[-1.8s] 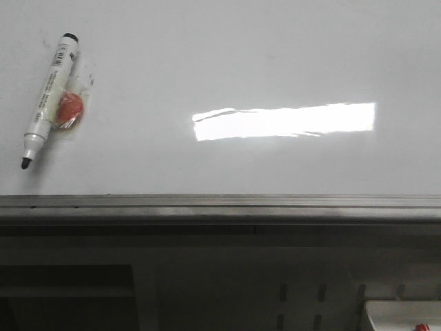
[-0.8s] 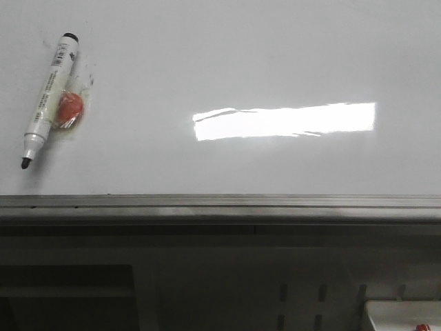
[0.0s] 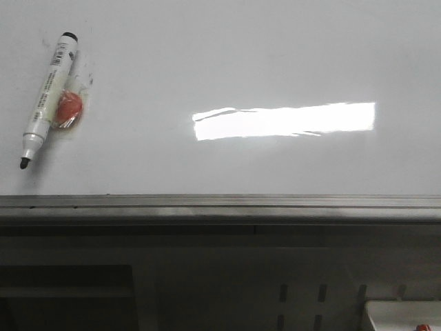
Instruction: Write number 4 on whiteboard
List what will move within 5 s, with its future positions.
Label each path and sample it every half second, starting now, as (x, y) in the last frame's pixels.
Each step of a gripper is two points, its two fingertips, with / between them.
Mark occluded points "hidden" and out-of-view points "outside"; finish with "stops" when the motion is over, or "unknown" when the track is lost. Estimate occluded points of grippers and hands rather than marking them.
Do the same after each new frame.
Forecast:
white marker with taped red magnet: (49, 100) (49, 100) (49, 100) (49, 100) (49, 100) (66, 84) (90, 63) (98, 58) (107, 45) (122, 18) (136, 10)
left gripper: outside outside outside (38, 67)/(0, 86) (58, 121)/(26, 119) (73, 129)/(50, 121) (86, 127)/(68, 105) (87, 134)/(69, 99) (65, 112)/(48, 86) (33, 69)/(18, 62) (14, 43)/(0, 48)
right gripper: outside outside outside outside outside outside (312, 29)/(334, 36) (183, 23)/(247, 28) outside outside outside

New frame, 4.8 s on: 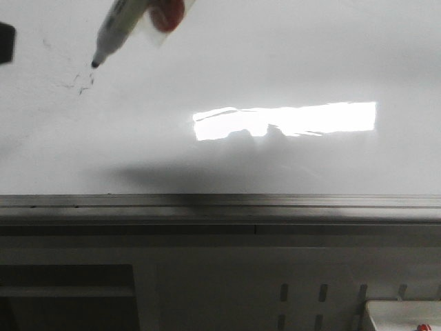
white marker with taped red magnet: (132, 1) (142, 22) (152, 43) (165, 46) (182, 23) (198, 0) (193, 60) (143, 63) (71, 18) (59, 17) (35, 41)
left gripper: (14, 43)/(0, 48) outside outside outside outside outside outside outside (67, 58)/(40, 20) (76, 60)/(54, 34) (53, 75)/(32, 63)
right gripper: outside outside outside (156, 46)/(175, 43) outside outside (191, 83)/(210, 80) (142, 52)/(171, 48) (71, 7)/(115, 3) (68, 7)/(110, 2) outside

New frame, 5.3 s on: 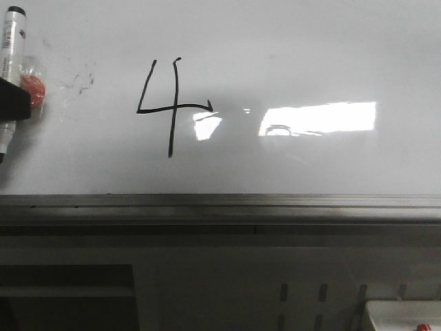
white marker with taped red magnet: (10, 83) (20, 84) (28, 84) stops
left gripper: (30, 105)/(10, 103) (43, 99)/(13, 61) (57, 84)/(13, 44) outside outside outside outside outside outside outside outside

